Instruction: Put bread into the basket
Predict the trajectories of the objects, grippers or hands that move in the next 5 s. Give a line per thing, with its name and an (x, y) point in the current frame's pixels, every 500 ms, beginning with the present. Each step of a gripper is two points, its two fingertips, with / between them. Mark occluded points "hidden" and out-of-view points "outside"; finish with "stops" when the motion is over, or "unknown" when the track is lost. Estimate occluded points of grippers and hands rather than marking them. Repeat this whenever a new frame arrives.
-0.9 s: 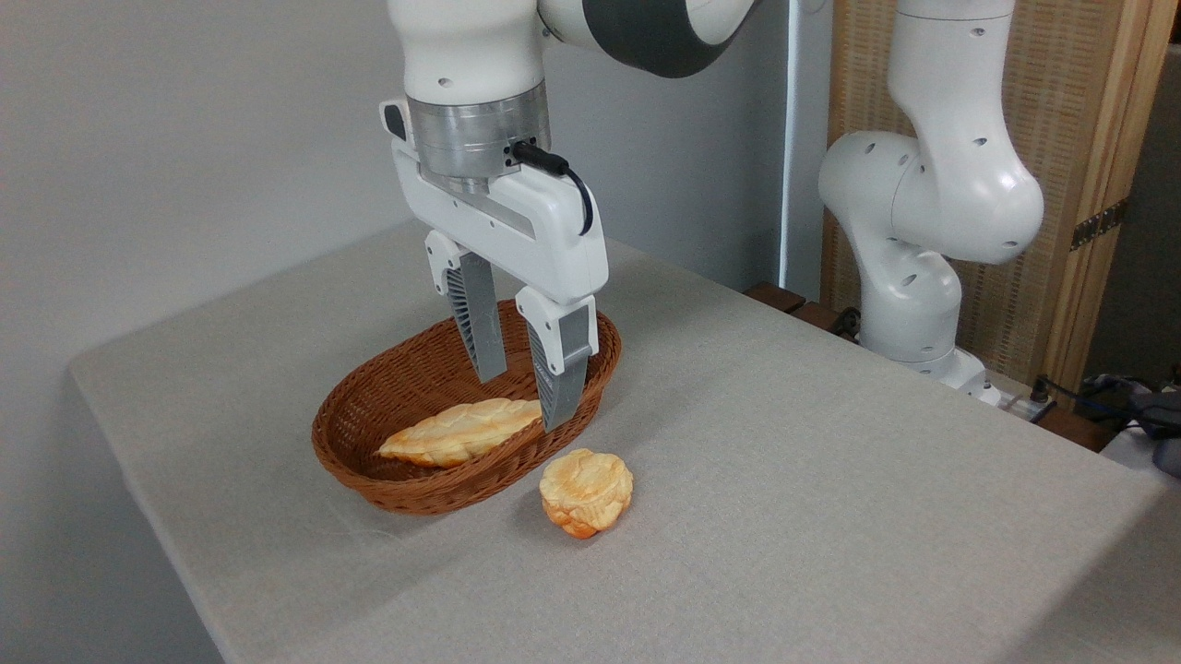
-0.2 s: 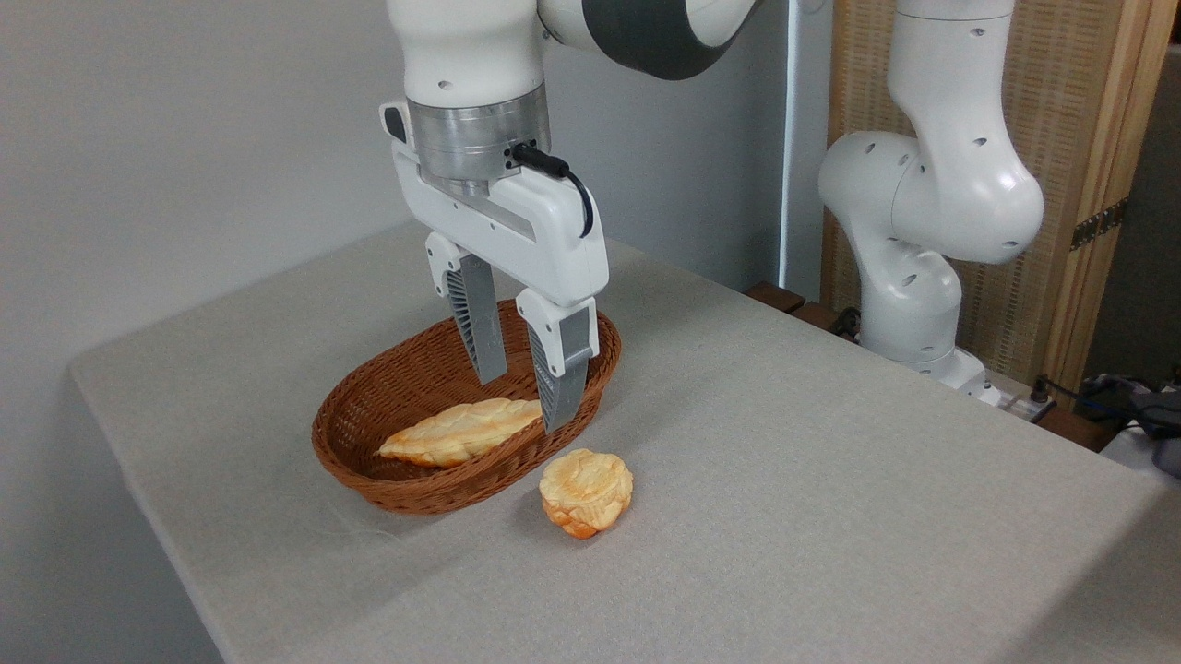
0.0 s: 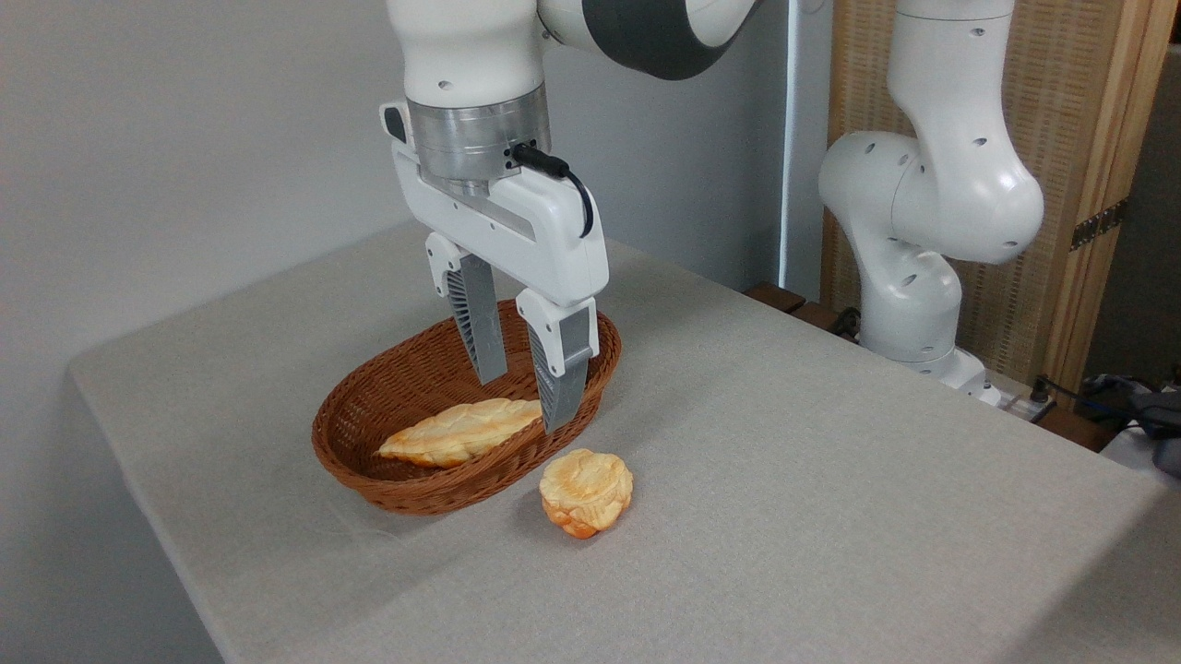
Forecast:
robot gripper: (554, 430)/(489, 380) (555, 430)/(491, 382) (563, 439)/(500, 387) (567, 452)/(528, 394) (570, 466)/(557, 401) (574, 480)/(585, 408) (571, 499)/(595, 430) (575, 516)/(605, 450) (579, 521)/(609, 457) stops

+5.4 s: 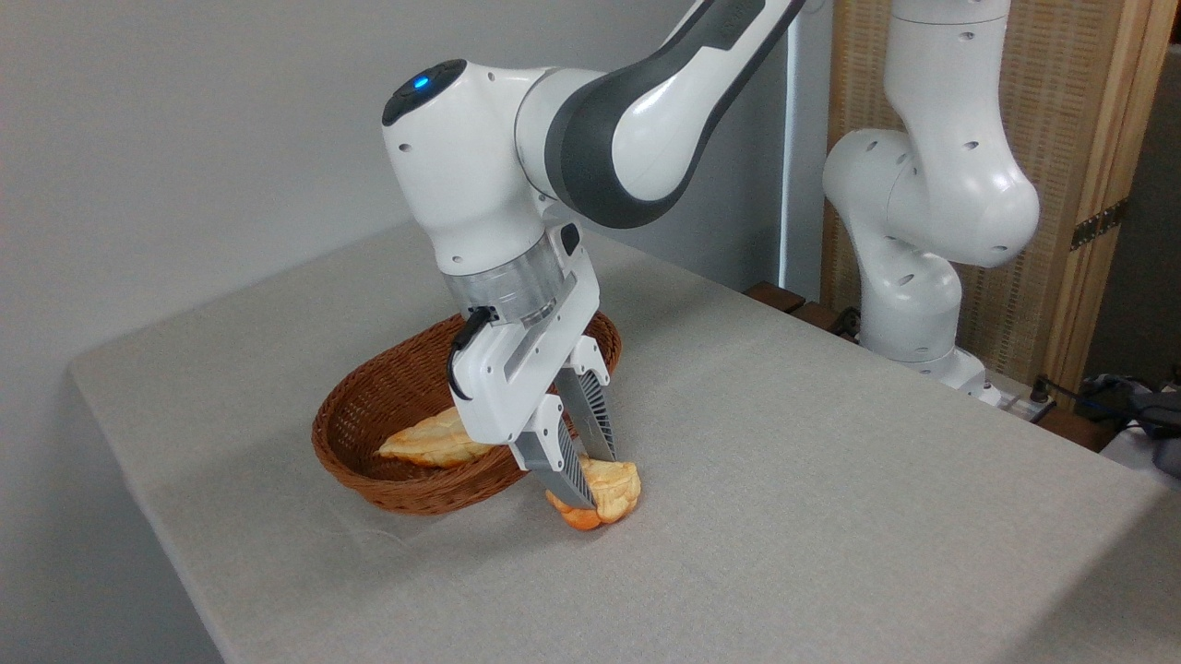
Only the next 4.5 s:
round bread roll: (594, 494) (598, 492) (587, 454) (536, 412) (485, 371) (475, 367) (473, 384) (480, 413) stops
robot gripper: (587, 509)/(605, 469) (590, 507)/(611, 467) (585, 470)/(598, 430) (544, 425)/(536, 391) (504, 380)/(474, 352) (493, 378)/(463, 349) (489, 379)/(454, 342) (494, 387)/(448, 339) (503, 398)/(449, 348) (521, 410)/(460, 360)

